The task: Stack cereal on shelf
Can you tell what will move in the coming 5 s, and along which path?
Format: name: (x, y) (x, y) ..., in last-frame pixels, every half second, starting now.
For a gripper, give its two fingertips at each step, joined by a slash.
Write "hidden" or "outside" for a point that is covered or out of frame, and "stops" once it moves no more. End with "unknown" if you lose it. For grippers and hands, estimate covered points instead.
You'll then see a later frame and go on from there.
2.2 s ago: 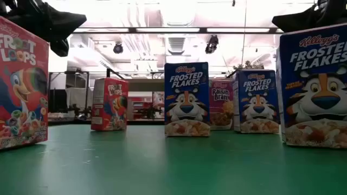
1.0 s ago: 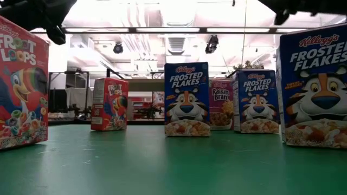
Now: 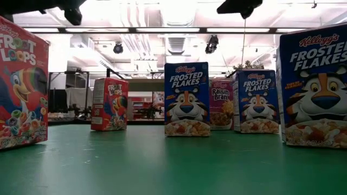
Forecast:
blue Frosted Flakes box: (187, 99) (187, 99) (187, 99) (187, 99) (187, 99) (187, 99) (187, 99) (179, 79) (170, 55) (166, 42) (164, 52)
robot's left gripper: outside (101, 16)/(101, 16) (99, 21)/(99, 21) (101, 15)/(101, 15) (102, 12)/(102, 12) (103, 12)/(103, 12) (103, 13)/(103, 13) (103, 13)/(103, 13) (104, 13)/(104, 13) (105, 4)/(105, 4) (105, 4)/(105, 4)
robot's right gripper: (216, 11)/(216, 11) (210, 30)/(210, 30) (206, 49)/(206, 49) (200, 42)/(200, 46) (179, 36)/(180, 46) (191, 56)/(193, 67) (195, 77)/(195, 83) (195, 77)/(195, 81) (186, 43)/(187, 50) (169, 22)/(171, 26) (169, 46)/(172, 48)

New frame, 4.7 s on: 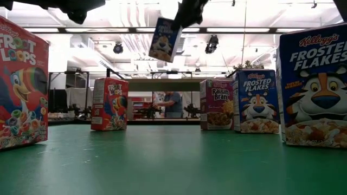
blue Frosted Flakes box: (165, 40) (164, 61) (164, 62) (165, 63) (164, 63) (165, 63) (166, 63) (166, 63) (158, 64) (150, 66) (149, 67)
robot's right gripper: (172, 31)/(174, 34) (168, 52)/(171, 53) (165, 51)/(168, 53) (165, 51)/(168, 53) (165, 54)/(169, 55) (164, 50)/(170, 54) (166, 30)/(171, 35) (177, 63)/(177, 63) (166, 60)/(166, 60) (158, 58)/(158, 58) (159, 62)/(159, 62)

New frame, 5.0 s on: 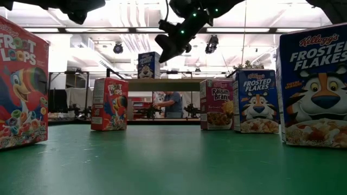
robot's right gripper: (159, 62)/(159, 62) (147, 67)/(147, 67) (152, 71)/(152, 71) (165, 77)/(165, 77) (158, 70)/(158, 70) (155, 67)/(155, 67) (145, 67)/(145, 67) (139, 75)/(139, 75) (142, 75)/(142, 75) (147, 72)/(147, 72) (147, 49)/(147, 49)

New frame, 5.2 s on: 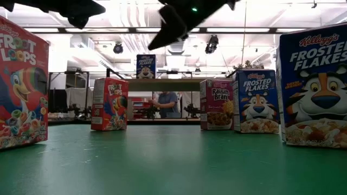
red Froot Loops box: (110, 104) (110, 104) (110, 104) (110, 104) (110, 104) (110, 104) (110, 104) (110, 104) (111, 102) (132, 79) (172, 44)
robot's left gripper: (106, 12)/(106, 12) (112, 30)/(112, 30) (114, 32)/(114, 32) (98, 46)/(98, 46) (96, 65)/(102, 57) (102, 67)/(111, 61) (106, 77)/(114, 76) (105, 87)/(113, 87) (107, 86)/(113, 86) (127, 60)/(128, 56) (167, 27)/(169, 25)
robot's right gripper: (150, 48)/(150, 48) (178, 40)/(178, 40) (208, 18)/(208, 18) (214, 19)/(214, 19) (214, 19)/(214, 19) (214, 19)/(214, 19) (214, 20)/(214, 20) stops

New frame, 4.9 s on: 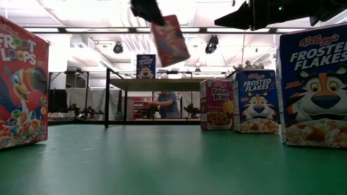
red Froot Loops box: (170, 41) (179, 55) (183, 63) (184, 64) (184, 64) (188, 65) (192, 65) (193, 66) (193, 67) (193, 67) (196, 67)
robot's left gripper: (162, 27)/(163, 25) (173, 45)/(176, 44) (177, 56)/(180, 56) (178, 48)/(182, 48) (171, 43)/(172, 42) (173, 65)/(173, 66) (181, 62)/(181, 62) (194, 65)/(194, 65) (192, 66)/(193, 66) (177, 60)/(178, 60) (184, 62)/(185, 62)

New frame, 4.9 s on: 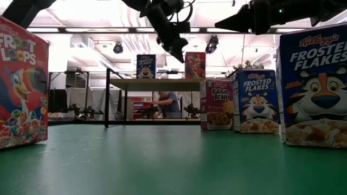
red Froot Loops box: (195, 67) (200, 67) stops
robot's left gripper: (182, 61)/(183, 62) (188, 61)/(189, 62) (189, 64)/(190, 65) (200, 57)/(200, 57) (196, 62)/(197, 62) (198, 68)/(199, 68) (198, 69)/(199, 69) (202, 65)/(203, 65) (206, 61)/(207, 61) (207, 68)/(208, 68) (207, 65)/(208, 65)
robot's right gripper: (215, 25)/(215, 25) (215, 26)/(215, 26) (215, 27)/(215, 27) (215, 27)/(215, 27) (215, 27)/(215, 27) (215, 27)/(215, 27) (215, 27)/(215, 27) (215, 28)/(215, 28) (227, 38)/(227, 38) stops

